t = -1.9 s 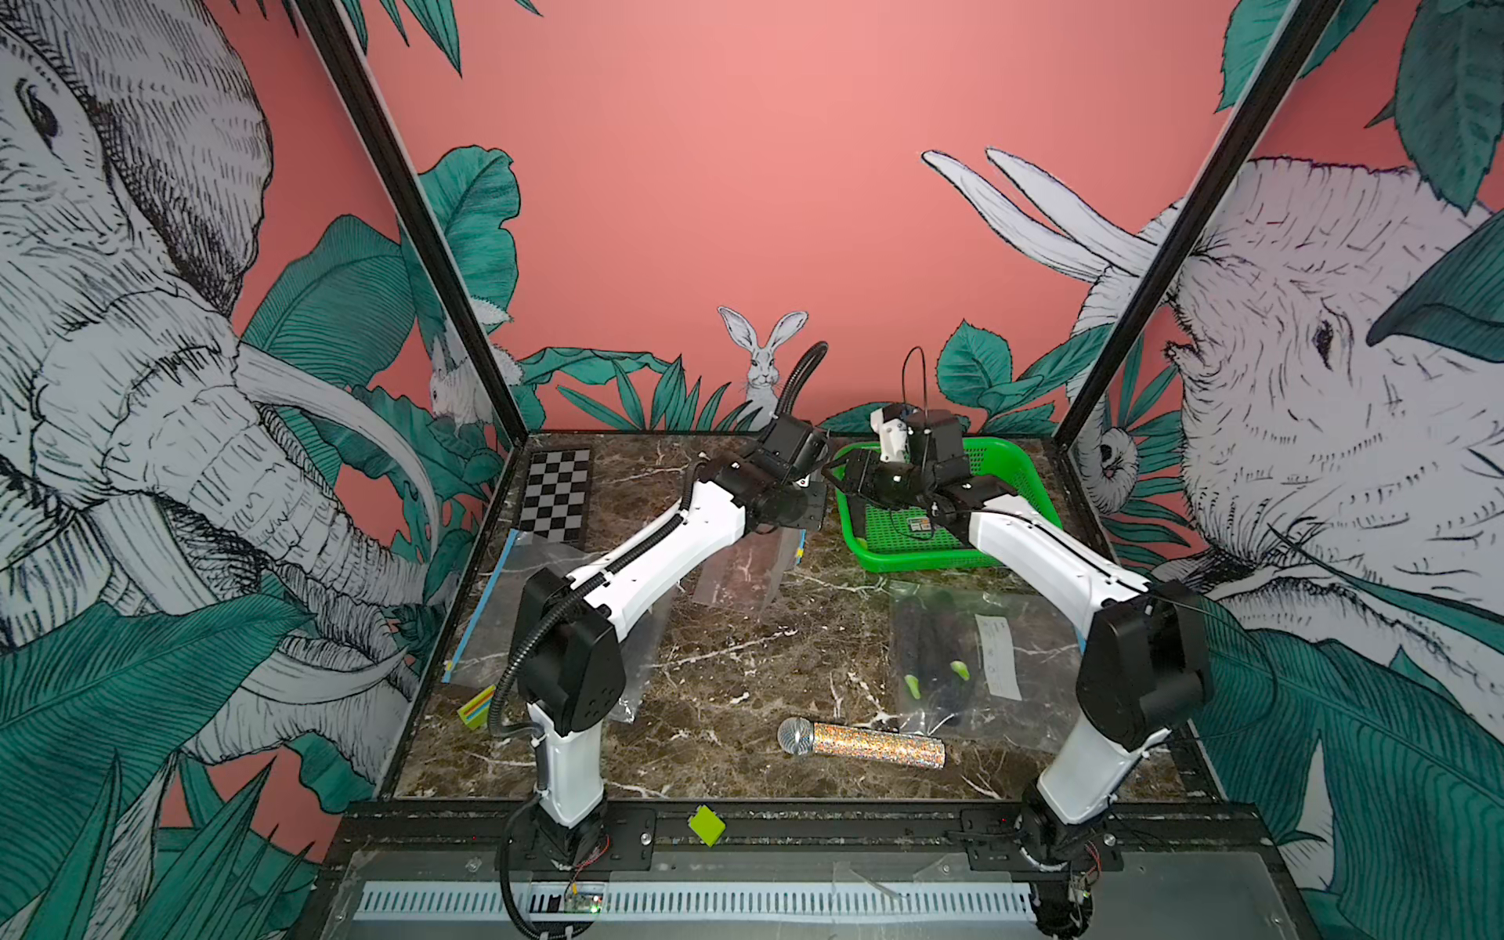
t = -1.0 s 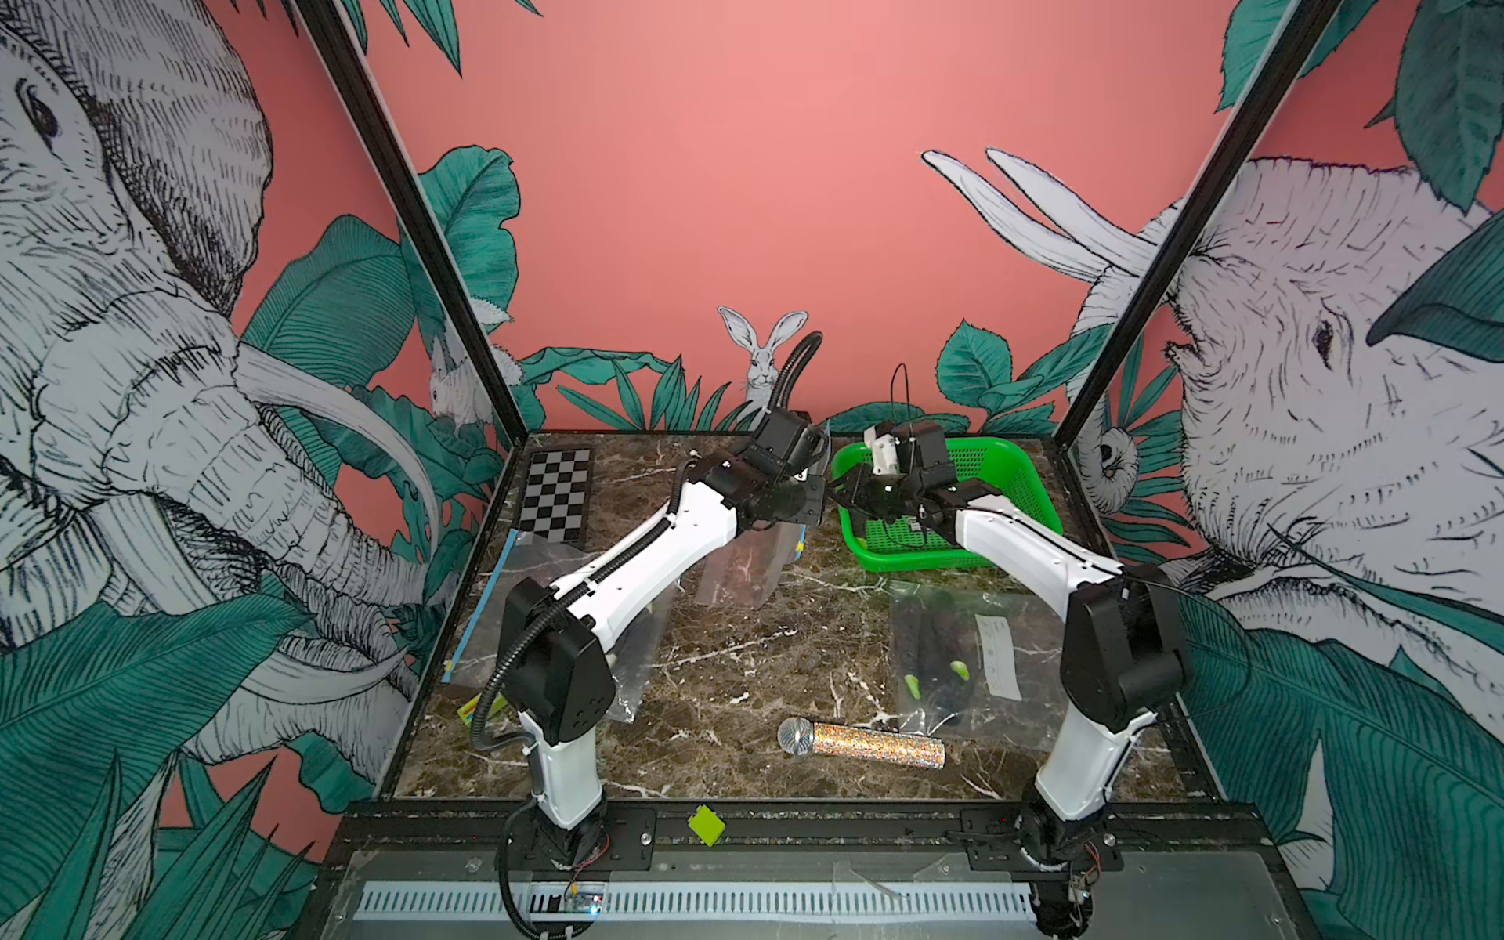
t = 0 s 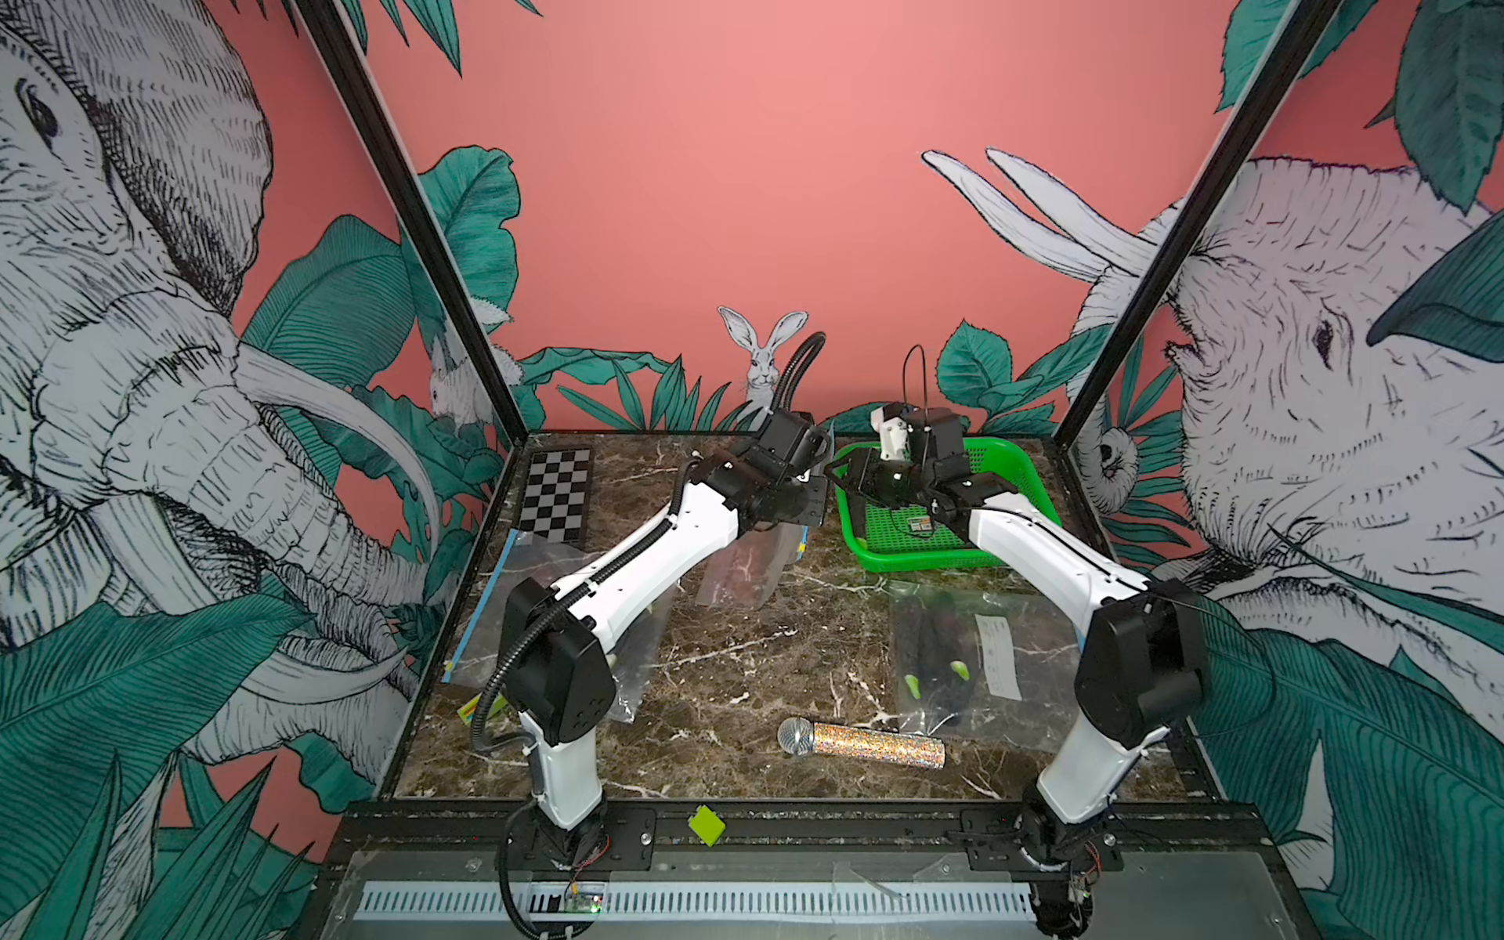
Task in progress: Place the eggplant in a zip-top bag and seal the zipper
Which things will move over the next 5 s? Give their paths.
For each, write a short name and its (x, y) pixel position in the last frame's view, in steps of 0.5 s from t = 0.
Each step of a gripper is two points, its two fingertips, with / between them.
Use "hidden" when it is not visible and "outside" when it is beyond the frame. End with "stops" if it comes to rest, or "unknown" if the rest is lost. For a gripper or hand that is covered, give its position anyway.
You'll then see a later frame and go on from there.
clear zip-top bag with blue zipper: (761, 548) (769, 546) (776, 544) (783, 542) (784, 539) (785, 538) (789, 537) (796, 534) (802, 532) (772, 529) (753, 523)
robot's left gripper: (811, 500)/(811, 500) (812, 501)/(812, 501) (810, 499)/(810, 499) (804, 491)/(821, 494) (794, 488)/(825, 493) (795, 482)/(827, 486) (791, 477)/(808, 479) (793, 484)/(804, 486) (790, 506)/(790, 506) (776, 491)/(776, 491) (757, 478)/(757, 478)
robot's right gripper: (825, 470)/(838, 478) (826, 482)/(833, 486) (829, 485)/(830, 485) (822, 483)/(822, 483) (821, 486)/(821, 486) (818, 488)/(818, 488) (818, 493)/(818, 493) (819, 488)/(819, 488) (819, 475)/(819, 475) (817, 482)/(820, 483) (873, 443)/(889, 452)

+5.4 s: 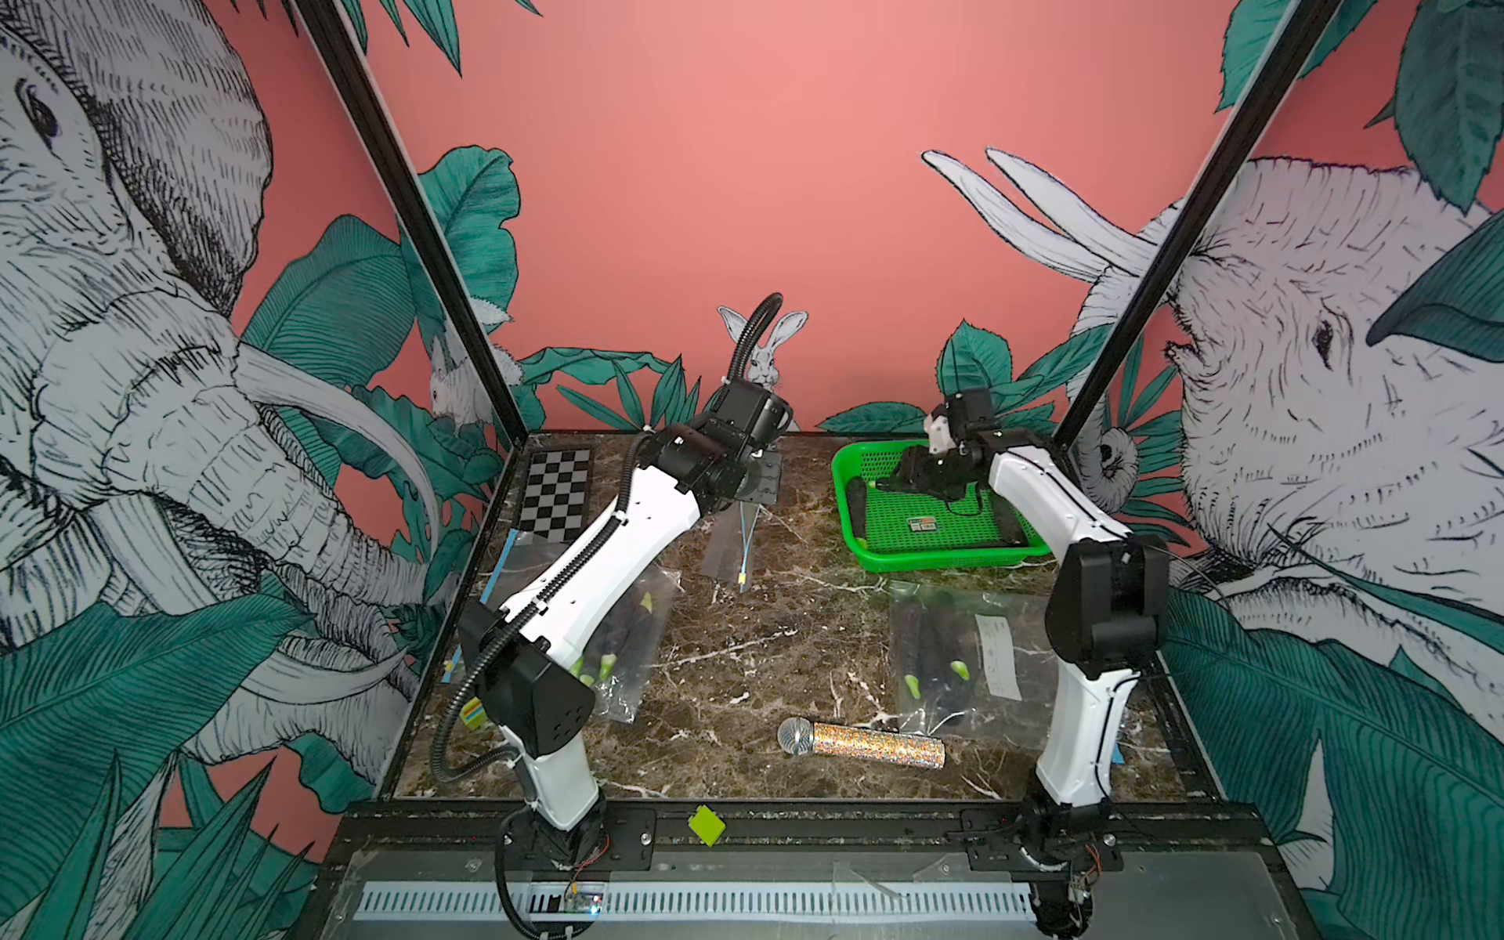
dark purple eggplant: (858, 510) (858, 510) (858, 510) (858, 506) (858, 505) (858, 503) (861, 504) (877, 507) (892, 457) (840, 434) (792, 444)
robot's right gripper: (892, 476)/(918, 485) (909, 507)/(938, 518) (901, 495)/(922, 509) (891, 486)/(909, 503) (867, 467)/(886, 478) (845, 492)/(862, 496) (849, 494)/(866, 496) (859, 502)/(869, 503) (899, 412)/(909, 415) (814, 408)/(819, 410) (788, 402)/(790, 401)

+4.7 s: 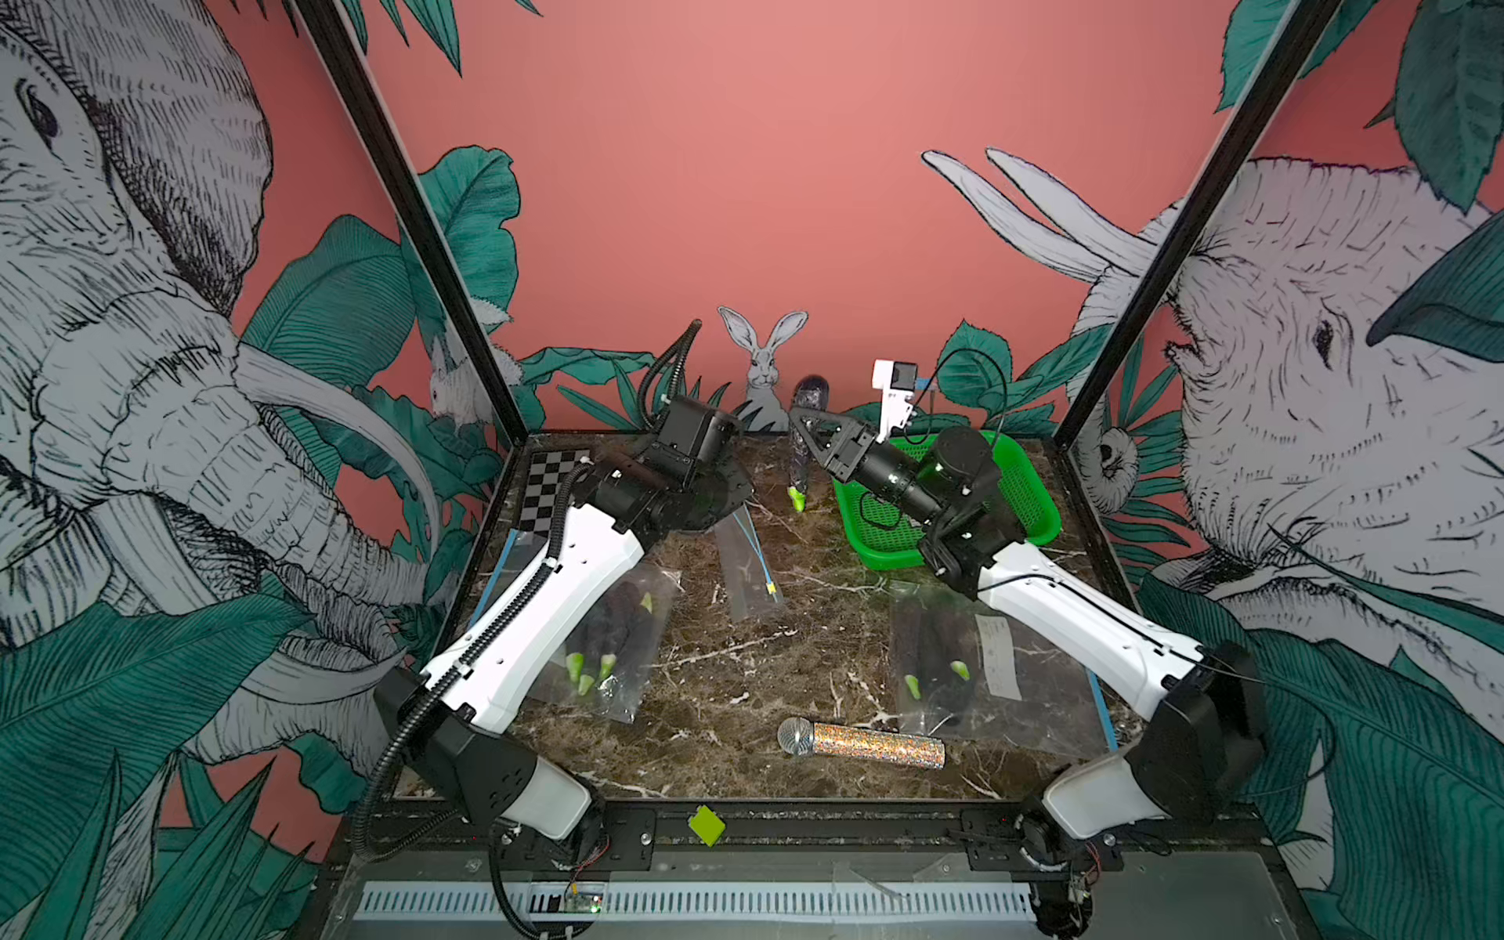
clear zip-top bag with blue zipper: (745, 543) (748, 540) (746, 538) (735, 538) (741, 542) (744, 531) (738, 512) (758, 514) (752, 505) (771, 498) (778, 503)
dark purple eggplant: (804, 442) (785, 445) (770, 455) (763, 475) (764, 493) (770, 502) (775, 508) (771, 500) (766, 498) (780, 493) (787, 498)
robot's left gripper: (734, 488)/(734, 488) (734, 472)/(734, 472) (729, 472)/(729, 472) (737, 470)/(737, 470) (748, 469)/(748, 469) (757, 467)/(757, 467) (763, 458)/(763, 458) (761, 454)/(761, 454) (759, 450)/(759, 450) (774, 448)/(774, 448) (779, 453)/(779, 453)
robot's right gripper: (794, 413)/(798, 414) (777, 407)/(779, 406) (760, 426)/(762, 426) (750, 448)/(756, 446) (749, 468)/(758, 463) (767, 469)/(778, 465) (769, 488)/(786, 480) (810, 477)/(826, 471) (906, 445)/(936, 461) (910, 461)/(927, 485) (917, 452)/(928, 473)

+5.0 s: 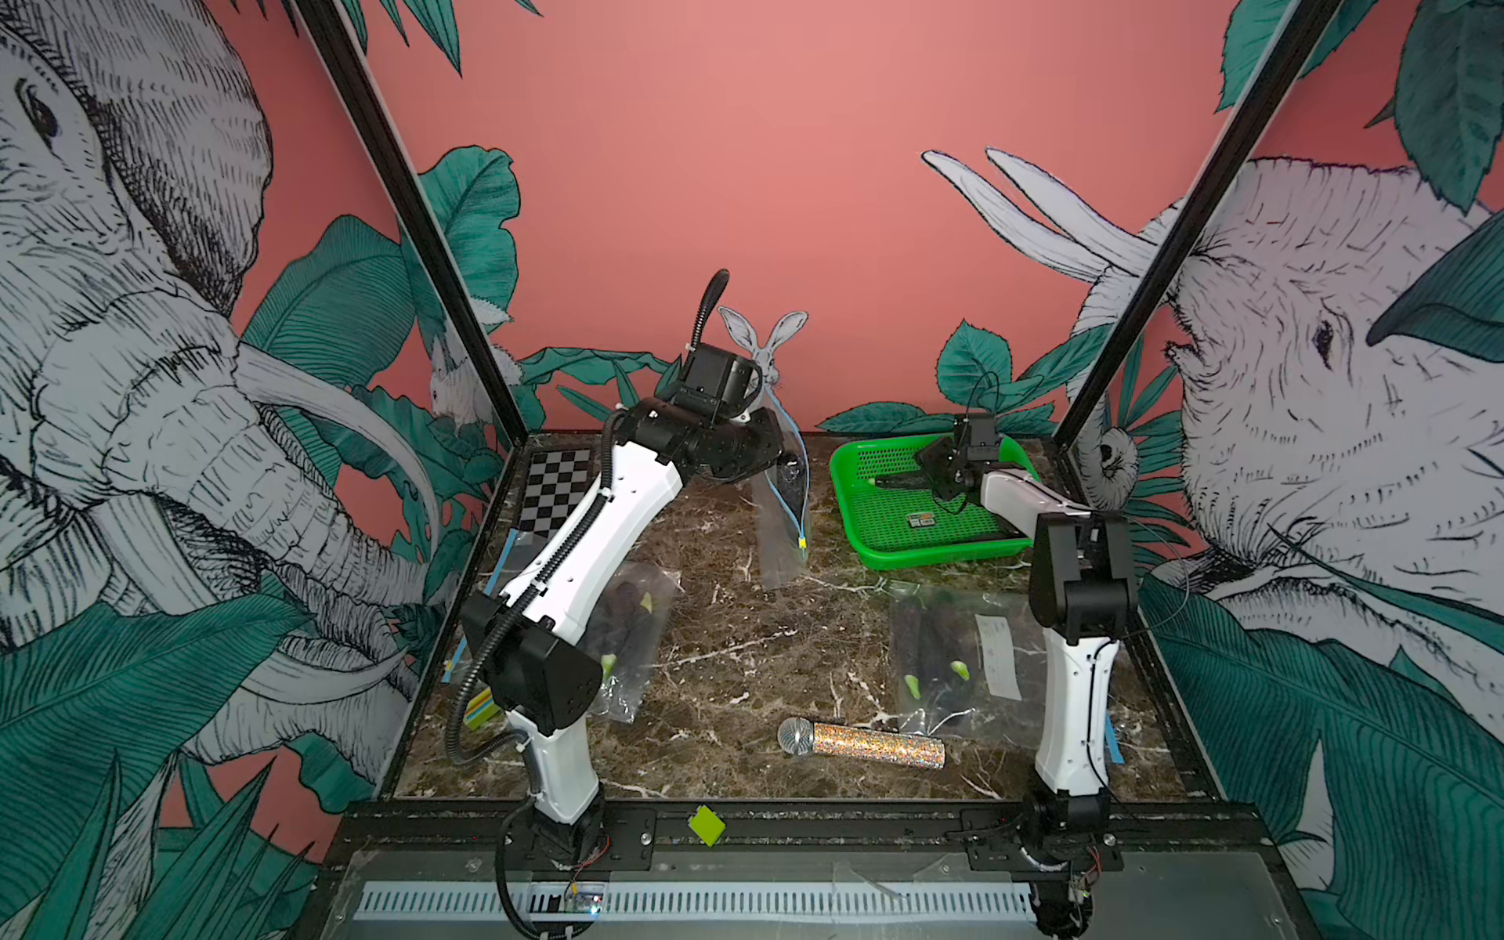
clear zip-top bag with blue zipper: (778, 503) (778, 505) (778, 506) (778, 510) (777, 511) (775, 514) (773, 517) (772, 518) (769, 519) (757, 520) (743, 519)
dark purple eggplant: (909, 479) (909, 479) (910, 476) (914, 475) (928, 475) (936, 474) (932, 476) (900, 445) (841, 439) (799, 457) (783, 482)
robot's right gripper: (917, 452)/(928, 473) (915, 465)/(925, 485) (915, 469)/(922, 484) (917, 466)/(922, 478) (935, 465)/(941, 476) (938, 471)/(944, 481) (938, 464)/(944, 473) (908, 428)/(914, 432) (837, 429)/(845, 428) (791, 435)/(802, 432) (780, 469)/(792, 462)

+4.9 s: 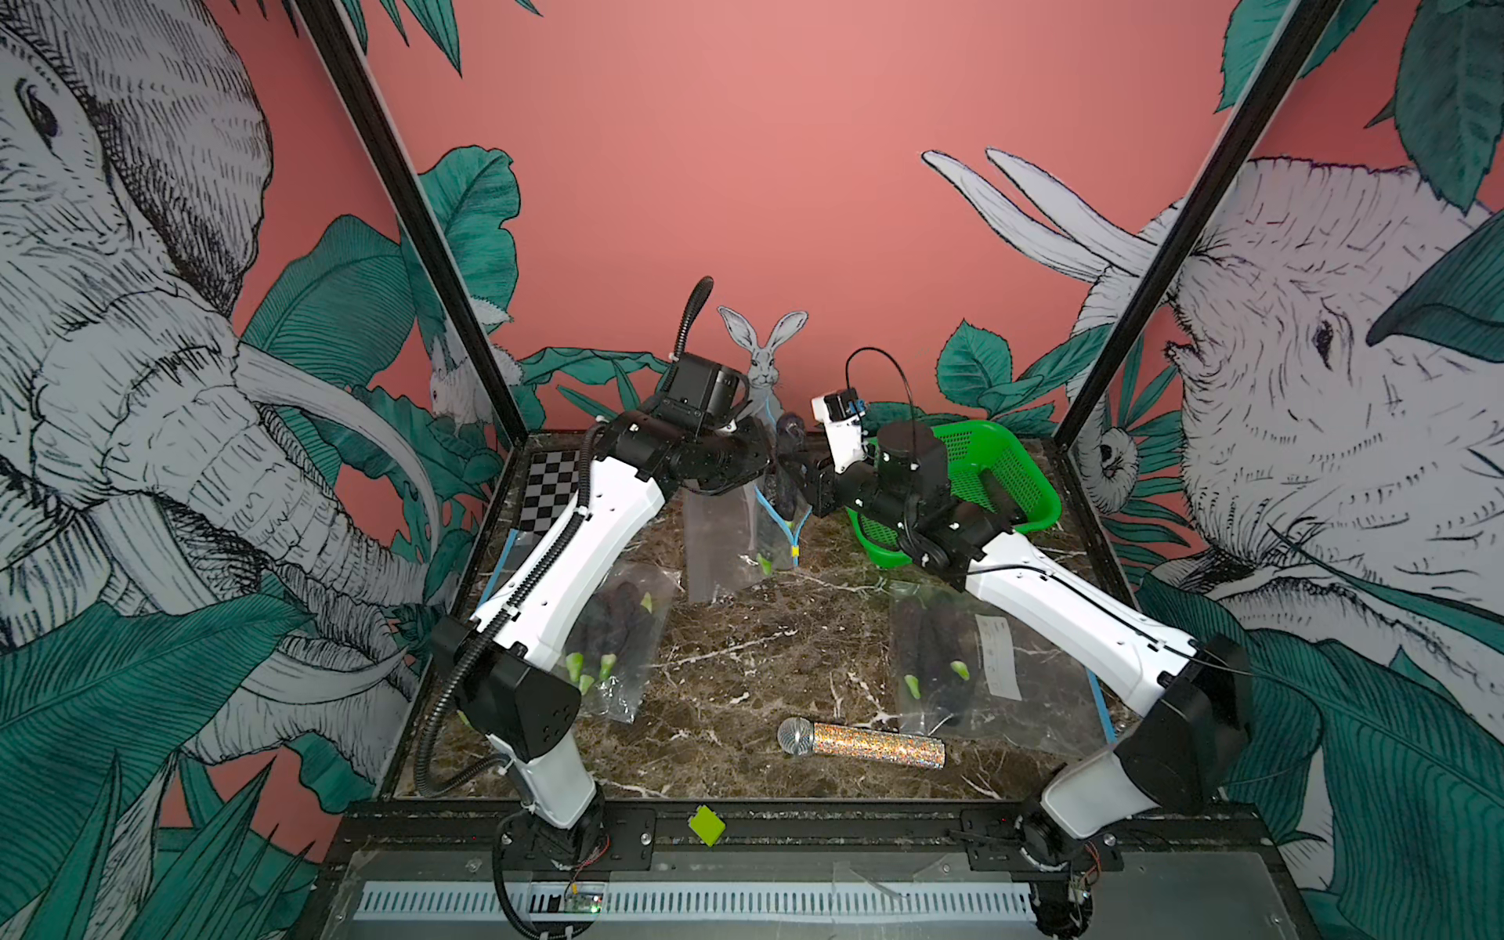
clear zip-top bag with blue zipper: (740, 522) (752, 510) (768, 510) stops
dark purple eggplant: (783, 477) (783, 501) (773, 508) (774, 511) stops
robot's right gripper: (780, 459)/(793, 453) (786, 476)/(805, 464) (905, 415)/(934, 422) (943, 465)/(975, 488) (959, 484)/(990, 505) (957, 523)/(988, 542) (960, 532)/(985, 547) (943, 516)/(964, 533) (955, 464)/(987, 488) (959, 513)/(993, 534) (961, 533)/(994, 553)

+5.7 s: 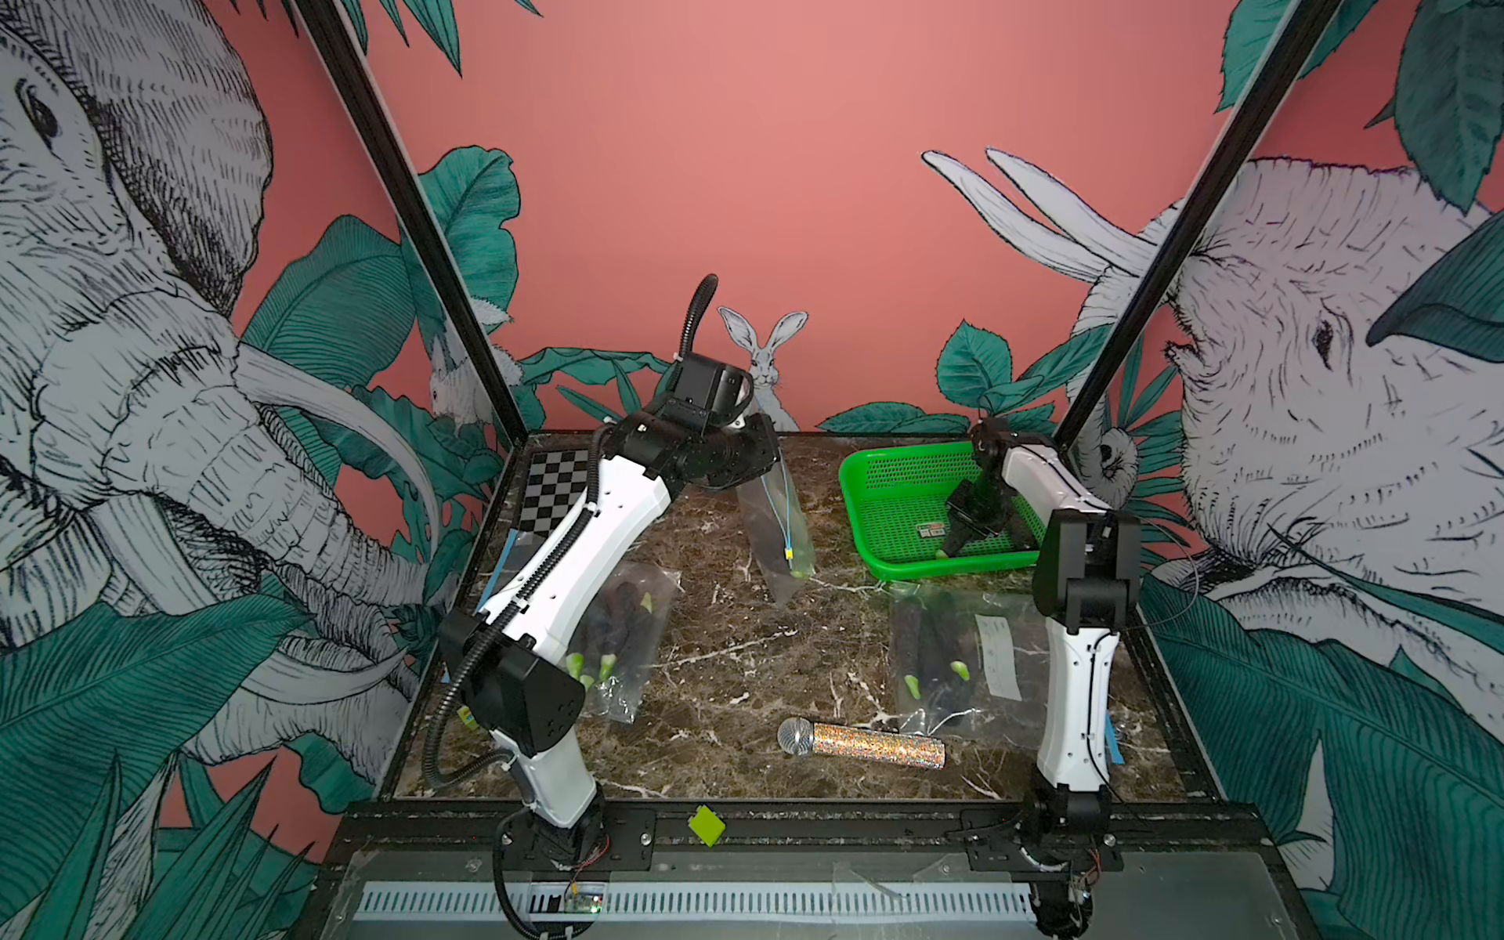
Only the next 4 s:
dark purple eggplant: (963, 529) (973, 437) (855, 435) (837, 425) (830, 436) (833, 442) (837, 442) (818, 456) (799, 470)
robot's right gripper: (956, 526)/(969, 536) (964, 417)/(979, 426) (841, 414)/(855, 419) (828, 394)/(840, 398) (817, 413)/(829, 418) (818, 427)/(829, 432) (822, 419)/(833, 425) (802, 434)/(814, 439) (781, 447)/(796, 446)

